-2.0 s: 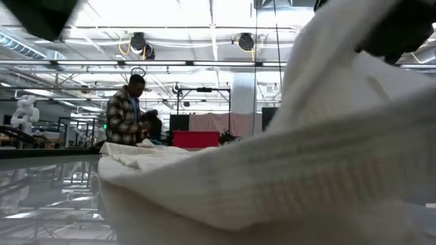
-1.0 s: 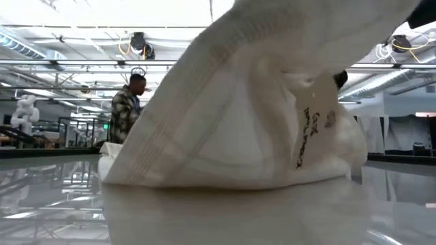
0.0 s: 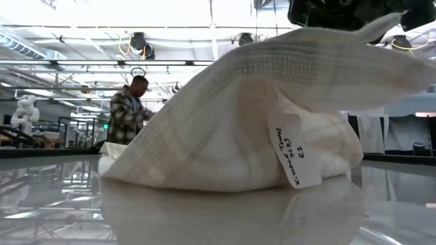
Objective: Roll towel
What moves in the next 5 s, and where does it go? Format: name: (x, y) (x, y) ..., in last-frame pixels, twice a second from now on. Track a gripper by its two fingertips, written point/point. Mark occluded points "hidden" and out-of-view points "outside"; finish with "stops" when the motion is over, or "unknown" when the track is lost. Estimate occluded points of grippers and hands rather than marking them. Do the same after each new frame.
cream plaid kitchen towel: (259, 112) (254, 109) (241, 101) (226, 91) (197, 92) (169, 95) (165, 95) (163, 95) (161, 95) (157, 97) (152, 99)
robot's left gripper: outside outside (285, 16)/(305, 25) outside outside outside outside outside outside outside outside
robot's right gripper: (272, 71)/(272, 71) (268, 69)/(268, 70) (267, 68)/(267, 69) (273, 57)/(272, 59) (330, 22)/(294, 49) (405, 60)/(349, 77) outside outside outside outside outside

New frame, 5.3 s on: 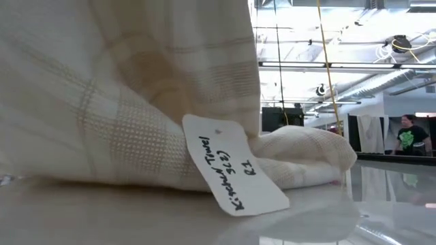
cream plaid kitchen towel: (150, 101) (150, 101) (144, 106) (136, 112) (136, 112) (136, 112) (138, 111) (160, 91) (200, 80) (218, 86) (218, 93)
robot's right gripper: outside outside outside outside/(312, 6) (272, 82)/(250, 70) (267, 87)/(248, 73) (232, 102)/(230, 100) (287, 3)/(287, 3) outside outside outside

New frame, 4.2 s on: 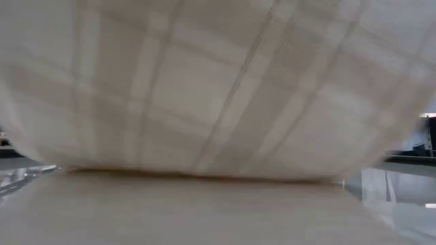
cream plaid kitchen towel: (218, 82) (218, 89) (218, 96) (218, 102) (218, 102) (218, 101) (218, 100) (220, 96) (233, 84) (228, 85) (218, 95)

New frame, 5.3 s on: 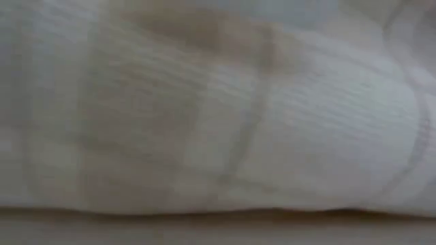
cream plaid kitchen towel: (218, 103) (218, 102) (218, 114) (218, 118) (218, 121) (218, 122) (218, 122) (218, 122) stops
robot's right gripper: outside (432, 42)/(431, 43) outside (397, 70)/(397, 70) (381, 62)/(381, 62) (383, 71)/(382, 71) (382, 68)/(382, 68) (381, 65)/(381, 65) (381, 66)/(381, 66) (378, 67)/(378, 67) outside

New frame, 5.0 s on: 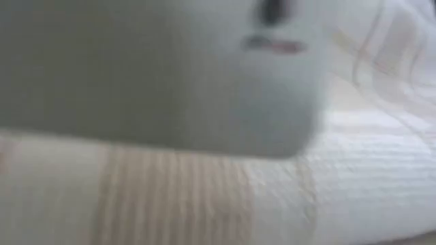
cream plaid kitchen towel: (218, 126) (201, 143) (195, 113) (190, 83) (209, 76) (201, 78) (167, 74) (172, 71) (204, 71) (196, 70) (184, 68)
robot's left gripper: outside (98, 71)/(99, 70) (150, 1)/(151, 0) outside outside outside outside outside outside outside outside
robot's right gripper: outside (309, 113)/(309, 113) (257, 44)/(257, 44) outside outside outside outside outside outside outside outside

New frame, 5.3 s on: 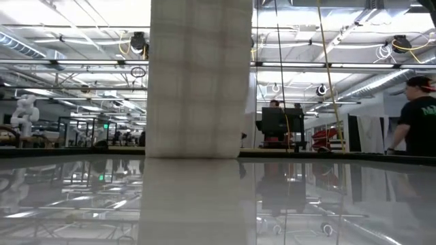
cream plaid kitchen towel: (198, 68) (211, 73) (224, 77) (237, 82) (238, 78) (238, 74) (250, 76) (300, 94) (317, 110) (320, 143) (320, 143)
robot's left gripper: outside outside outside outside (193, 29)/(193, 28) outside outside outside outside (190, 45)/(193, 38) (212, 89)/(215, 86)
robot's right gripper: outside outside outside outside (249, 23)/(249, 23) outside outside (407, 15)/(407, 15) outside outside (319, 26)/(321, 46)

